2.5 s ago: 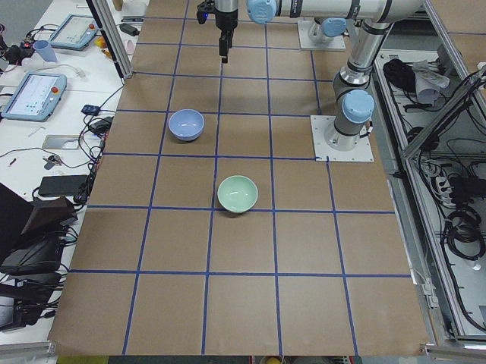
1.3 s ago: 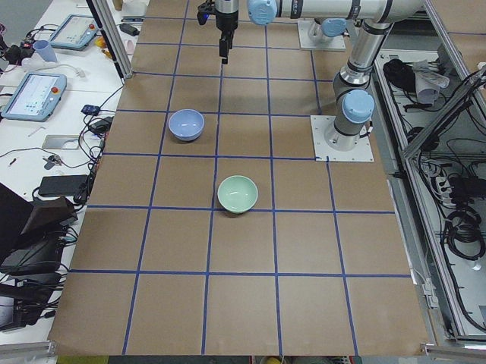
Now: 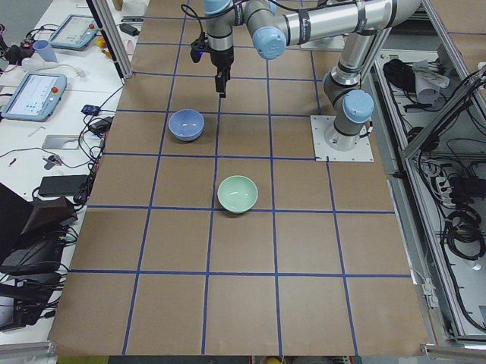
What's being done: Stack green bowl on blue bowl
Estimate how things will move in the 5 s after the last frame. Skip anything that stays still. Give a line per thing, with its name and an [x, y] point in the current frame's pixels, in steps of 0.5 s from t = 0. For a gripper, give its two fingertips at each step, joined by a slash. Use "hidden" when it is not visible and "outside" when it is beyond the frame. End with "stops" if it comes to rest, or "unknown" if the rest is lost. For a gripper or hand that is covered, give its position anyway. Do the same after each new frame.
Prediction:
black gripper: [222, 98]/[221, 90] [227, 133]/[226, 124] [229, 166]/[229, 156] [228, 193]/[229, 183] [232, 214]/[233, 202] [237, 224]/[237, 212] [239, 229]/[239, 217] [240, 228]/[240, 217] stops

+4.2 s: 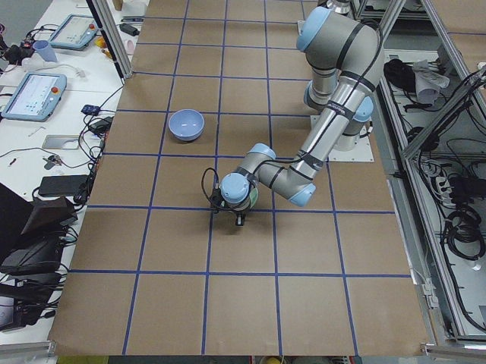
green bowl: [238, 194] [239, 194] [241, 193] [240, 185] [237, 168] [225, 151] [210, 134] [198, 121] [191, 118] [184, 115] [184, 117]
black gripper: [240, 226]/[240, 220] [240, 225]/[240, 219] [240, 224]/[240, 219] [239, 215]/[239, 211] [236, 200]/[236, 196] [224, 180]/[224, 176] [210, 159]/[210, 155] [199, 143]/[198, 139] [192, 139]/[191, 135] [186, 135]/[185, 131] [186, 134]/[185, 129]

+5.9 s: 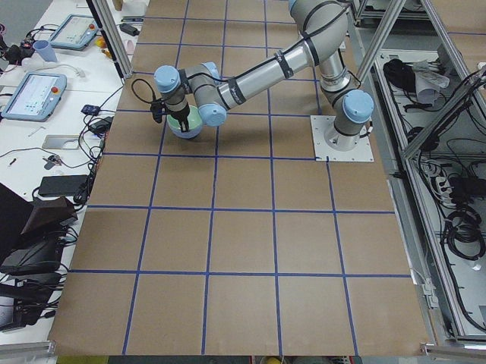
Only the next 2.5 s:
black gripper: [186, 133]/[184, 127] [189, 132]/[186, 125] [199, 110]/[196, 103] [205, 92]/[204, 85] [210, 75]/[210, 68] [214, 63]/[214, 56]

